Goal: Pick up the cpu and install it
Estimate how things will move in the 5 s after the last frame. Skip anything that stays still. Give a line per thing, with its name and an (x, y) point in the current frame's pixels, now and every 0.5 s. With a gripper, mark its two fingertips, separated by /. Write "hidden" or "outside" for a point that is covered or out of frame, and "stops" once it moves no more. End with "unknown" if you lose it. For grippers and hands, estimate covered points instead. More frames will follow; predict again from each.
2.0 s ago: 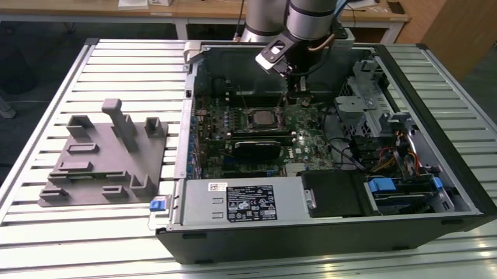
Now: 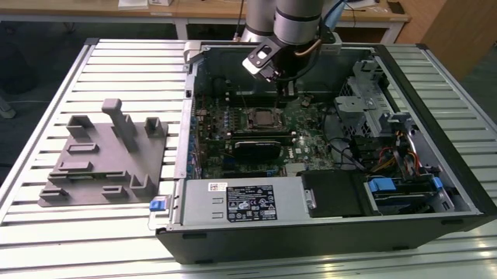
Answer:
gripper: (279, 111)/(279, 111) (275, 112)/(275, 112) (274, 112)/(274, 112) (273, 113)/(273, 112) (271, 113)/(271, 113) (269, 114)/(269, 113) (265, 114)/(265, 114) (264, 115)/(264, 114) stops

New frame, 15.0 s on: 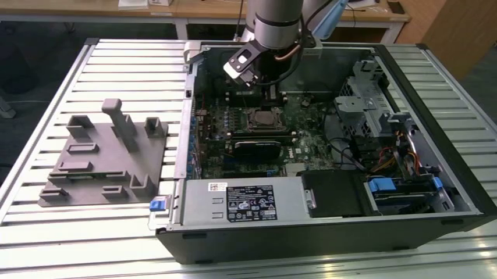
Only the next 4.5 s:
gripper: (264, 113)/(264, 113) (265, 113)/(265, 112) (265, 112)/(265, 112) (265, 111)/(265, 111) (265, 109)/(265, 109) (266, 106)/(266, 106) (266, 101)/(266, 101) stops

